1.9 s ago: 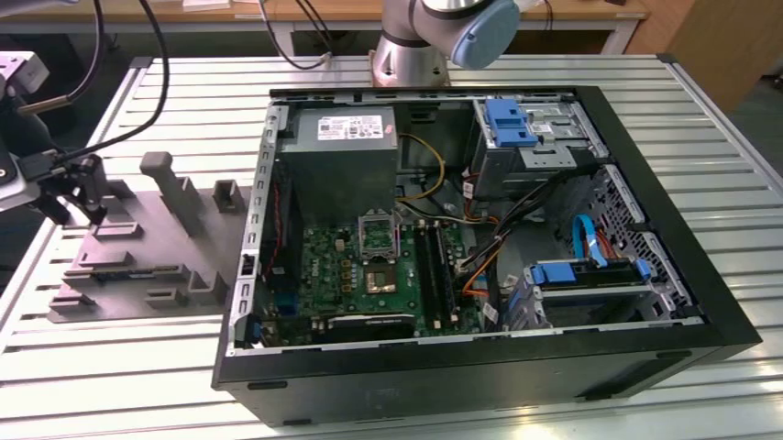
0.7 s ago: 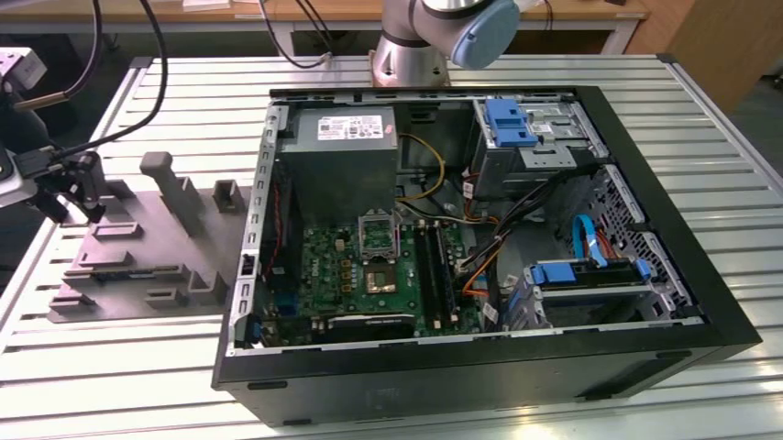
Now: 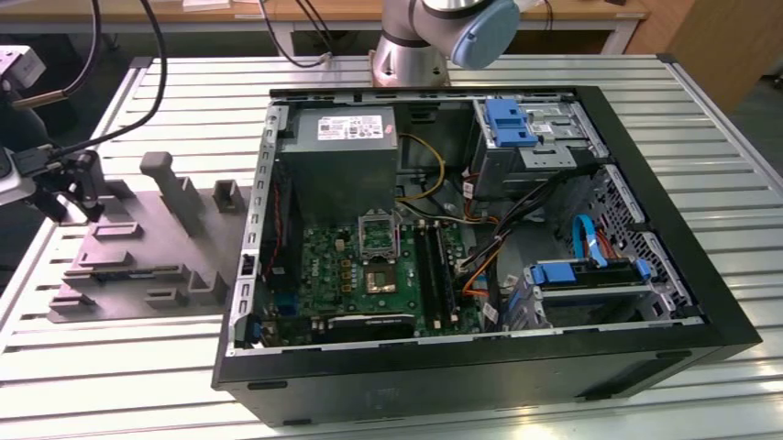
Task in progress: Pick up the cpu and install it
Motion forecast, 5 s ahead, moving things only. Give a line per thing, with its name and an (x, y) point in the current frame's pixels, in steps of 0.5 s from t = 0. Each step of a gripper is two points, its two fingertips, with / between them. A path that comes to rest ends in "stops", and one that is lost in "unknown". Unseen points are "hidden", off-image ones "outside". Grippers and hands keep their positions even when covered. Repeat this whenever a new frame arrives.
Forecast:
square CPU chip: (73, 224) (71, 221) (69, 219) (67, 218) (67, 217) (66, 217) (66, 217) (65, 216) (63, 215) stops
gripper: (100, 225)/(69, 226) (98, 222)/(66, 223) (95, 220)/(64, 221) (94, 219)/(63, 220) (94, 219)/(63, 220) (94, 219)/(62, 220) (93, 218)/(62, 219) (93, 217)/(61, 218) (90, 214)/(58, 215) stops

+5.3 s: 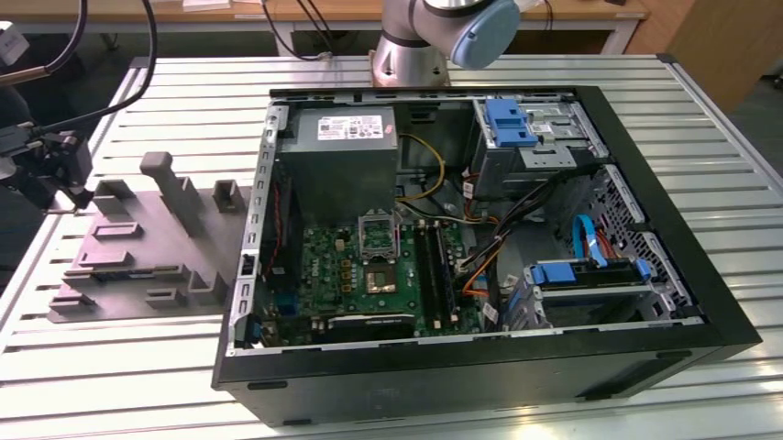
square CPU chip: (60, 211) (60, 211) (58, 209) (57, 208) (56, 207) (54, 205) (52, 203) (50, 201) (48, 199) (44, 197) (41, 194)
gripper: (88, 212)/(56, 213) (88, 212)/(55, 213) (87, 210)/(54, 211) (86, 210)/(53, 211) (85, 209)/(53, 210) (84, 208)/(52, 209) (82, 206)/(50, 207) (80, 203)/(47, 205) (78, 201)/(44, 202) (75, 198)/(41, 199) (72, 195)/(38, 196)

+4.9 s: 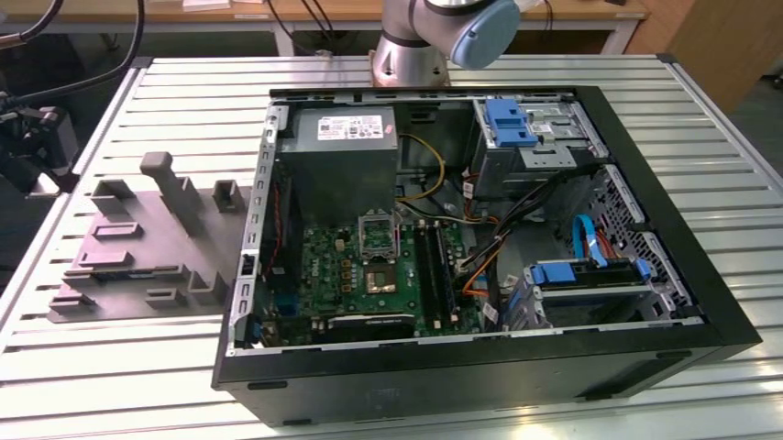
square CPU chip: (42, 194) (39, 191) (36, 189) (33, 186) (31, 184) (29, 181) (27, 179) (25, 177) (22, 173) (18, 170) (15, 167)
gripper: (73, 196)/(39, 197) (69, 192)/(35, 193) (66, 189)/(32, 190) (64, 187)/(29, 188) (62, 185)/(27, 186) (60, 183)/(25, 184) (58, 180)/(23, 182) (56, 178)/(20, 179) (54, 175)/(18, 177) (51, 173)/(15, 174) (48, 169)/(11, 170)

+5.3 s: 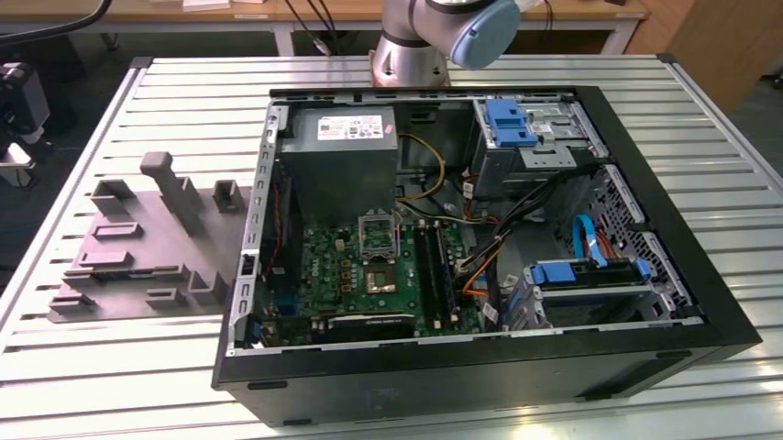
gripper: (46, 167)/(9, 168) (43, 164)/(6, 165) (39, 160)/(2, 161) (36, 156)/outside (32, 152)/outside (28, 148)/outside (23, 143)/outside (18, 138)/outside (12, 131)/outside (6, 125)/outside (5, 124)/outside

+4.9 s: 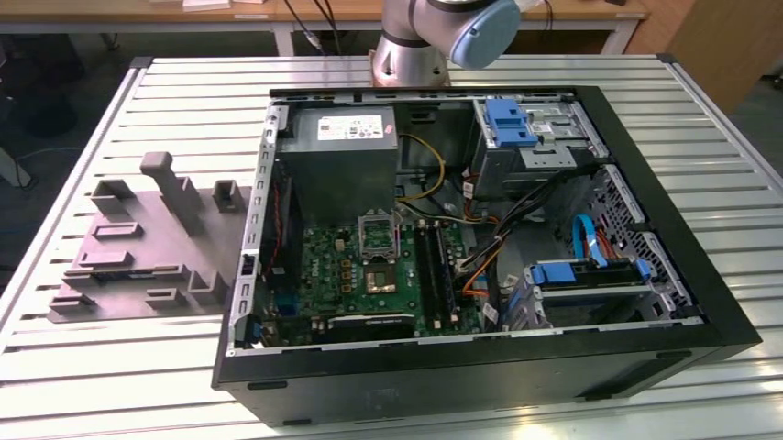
gripper: (5, 124)/outside (5, 123)/outside (8, 123)/outside (11, 123)/outside (14, 123)/outside (17, 123)/outside (19, 123)/outside (22, 123)/outside (25, 123)/outside stops

